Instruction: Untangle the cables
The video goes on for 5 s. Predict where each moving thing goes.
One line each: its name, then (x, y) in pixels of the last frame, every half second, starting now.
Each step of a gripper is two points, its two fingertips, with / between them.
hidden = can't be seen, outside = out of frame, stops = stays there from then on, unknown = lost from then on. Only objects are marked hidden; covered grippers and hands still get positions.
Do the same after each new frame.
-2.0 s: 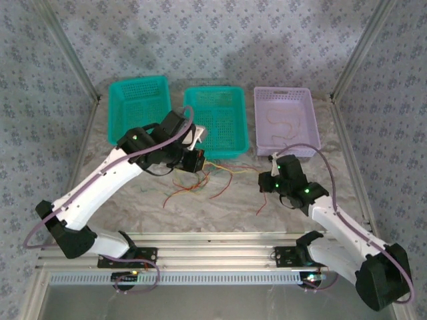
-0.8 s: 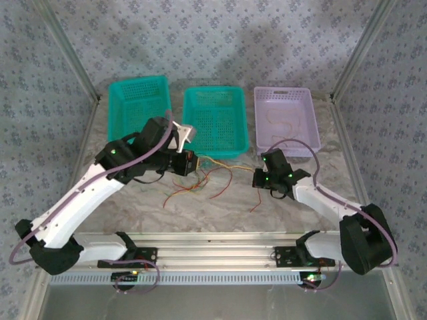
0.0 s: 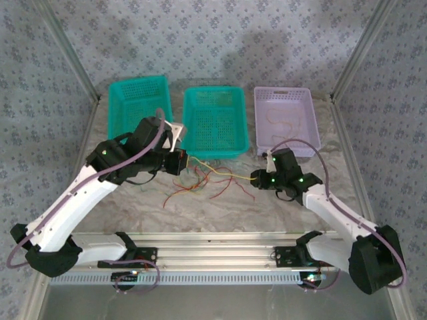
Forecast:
green cable: (200, 169) (202, 171) (202, 171) (200, 172) (202, 172) (204, 171) (204, 171) (199, 165) (187, 158) (178, 151) (172, 145)
yellow and green cable: (211, 170) (215, 176) (214, 176) (211, 178) (216, 183) (220, 183) (222, 180) (233, 175) (246, 177) (251, 180) (251, 177)
robot's left gripper: (185, 159)/(185, 159) (192, 164)/(192, 164) (193, 164)/(193, 164) (188, 164)/(188, 164) (191, 165)/(191, 165) (196, 167)/(196, 167) (196, 167)/(196, 167) (187, 158)/(187, 158) (173, 150)/(173, 150) (163, 144)/(163, 144) (155, 136)/(155, 136)
robot's right gripper: (252, 178)/(257, 178) (236, 173)/(245, 170) (228, 172)/(238, 169) (267, 156)/(284, 158) (240, 158)/(254, 157) (207, 176)/(218, 169) (208, 180)/(212, 177) (229, 174)/(229, 174) (243, 178)/(243, 178) (257, 178)/(257, 178) (255, 180)/(255, 180)

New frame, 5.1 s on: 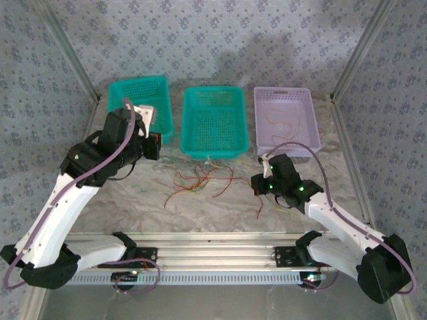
green cable: (171, 144) (181, 155) (196, 159) (197, 158) (186, 152) (167, 137) (151, 126) (147, 129) stops
yellow and green cable: (251, 176) (248, 196) stops
robot's left gripper: (158, 137)/(158, 137) (175, 149)/(175, 149) (191, 154)/(191, 154) (195, 155)/(195, 155) (178, 147)/(178, 147) (159, 127)/(159, 127) (142, 118)/(142, 118) (139, 127)/(139, 127) (139, 133)/(144, 130) (128, 118)/(141, 107) (107, 134)/(125, 116)
robot's right gripper: (252, 181)/(253, 180) (239, 179)/(251, 175) (214, 171)/(225, 163) (210, 162)/(214, 158) (225, 162)/(225, 162) (243, 164)/(243, 163) (234, 155)/(235, 155) (206, 143)/(206, 143) (179, 123)/(179, 123) (165, 116)/(166, 116) (159, 117)/(159, 116)

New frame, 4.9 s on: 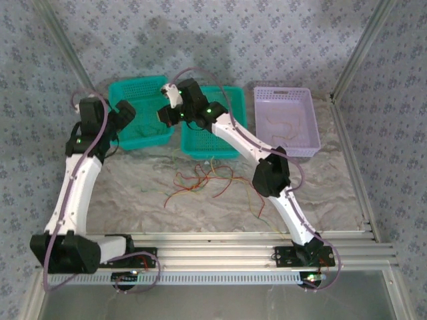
yellow and green cable: (248, 196) (248, 196) (248, 196) (248, 196) (248, 196) (248, 196) (247, 196) (246, 196) (244, 195) (223, 198) (203, 201)
red cable: (225, 184) (225, 184) (225, 184) (225, 184) (225, 184) (225, 184) (225, 183) (226, 180) (227, 176) (227, 158) (227, 141)
robot's left gripper: (109, 125)/(126, 108) (100, 146)/(118, 127) (102, 154)/(122, 136) (102, 153)/(122, 135) (105, 154)/(124, 136) (123, 158)/(144, 144) (144, 170)/(166, 161) (156, 174)/(177, 167) (165, 178)/(186, 172) (167, 180)/(187, 175) (167, 177)/(187, 171)
robot's right gripper: (159, 115)/(159, 115) (155, 117)/(155, 117) (154, 125)/(155, 125) (151, 129)/(157, 126) (153, 114)/(163, 108) (212, 153)/(224, 145) (245, 179)/(257, 175) (243, 184)/(251, 181) (240, 179)/(241, 179) (232, 167)/(233, 166) (233, 156)/(233, 156)

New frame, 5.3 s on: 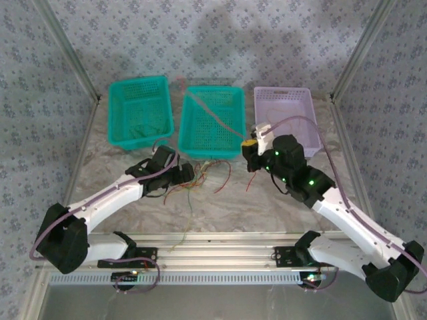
yellow and green cable: (190, 203) (189, 203) (189, 203) (188, 202) (188, 199) (187, 192) (186, 185) (189, 169) (187, 159) (186, 156) (208, 134)
red cable: (228, 130) (232, 111) (225, 118) (223, 123) (221, 126) (216, 122) (211, 117) (209, 115) (210, 115) (208, 113) (207, 112)
teal plastic basket: (213, 122) (213, 122) (213, 122) (213, 122) (213, 122) (211, 120) (208, 118) stops
robot's left gripper: (169, 178)/(189, 173) (168, 191)/(188, 187) (178, 200)/(194, 198) (184, 202)/(190, 201) (192, 194)/(192, 194) (194, 180)/(194, 180) (193, 177)/(193, 177) (191, 162)/(191, 162) (184, 160)/(184, 160) (182, 158)/(182, 158) (197, 145)/(197, 145)
robot's right gripper: (243, 144)/(243, 144) (248, 120)/(249, 120) (233, 117)/(234, 117) (233, 128)/(233, 128) (227, 126)/(228, 126) (223, 125)/(223, 125) (220, 119)/(220, 119) (219, 122)/(220, 122) (212, 116)/(221, 116) (222, 89)/(235, 90) (264, 105)/(281, 106)

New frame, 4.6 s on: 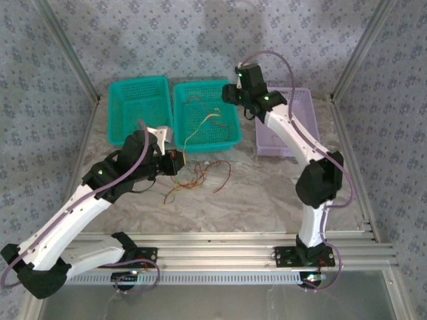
yellow and green cable: (186, 156) (214, 129) (242, 102) (260, 104) (278, 105) (287, 104) (287, 107) (283, 116) (285, 120) (291, 123) (291, 123)
robot's left gripper: (183, 157)/(183, 157) (200, 142)/(200, 142) (242, 102)/(242, 102) (274, 92)/(274, 92) (285, 105)/(285, 105) (288, 99)/(288, 99) (285, 107)/(285, 107) (278, 120)/(278, 120) (273, 125)/(278, 125) (270, 124)/(281, 124) (264, 88)/(285, 89)
robot's right gripper: (227, 91)/(240, 92) (268, 109)/(285, 111) (289, 138)/(306, 140) (298, 149)/(315, 151) (297, 154)/(314, 155) (299, 156)/(316, 156) (297, 157)/(314, 157) (296, 158)/(314, 158) (295, 157)/(312, 158) (294, 157)/(312, 157) (289, 157)/(308, 157)

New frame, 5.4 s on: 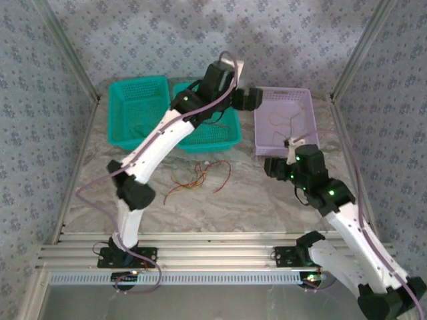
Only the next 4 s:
tangle of red, yellow and green cables: (199, 179) (199, 179) (199, 179) (199, 179) (199, 179) (199, 179) (203, 179) (209, 177) (215, 170)
robot's left gripper: (232, 90)/(257, 94) (176, 136)/(201, 139) (155, 179)/(179, 176) (162, 193)/(184, 188) (168, 195)/(189, 190) (170, 196)/(191, 191) (171, 194)/(192, 189) (172, 193)/(191, 189) (174, 193)/(187, 190)
robot's right gripper: (268, 161)/(284, 160) (233, 168)/(247, 164) (203, 171)/(214, 167) (199, 171)/(206, 169) (195, 171)/(203, 170) (199, 172)/(200, 171) (205, 168)/(205, 168) (214, 159)/(214, 159) (229, 149)/(230, 149)

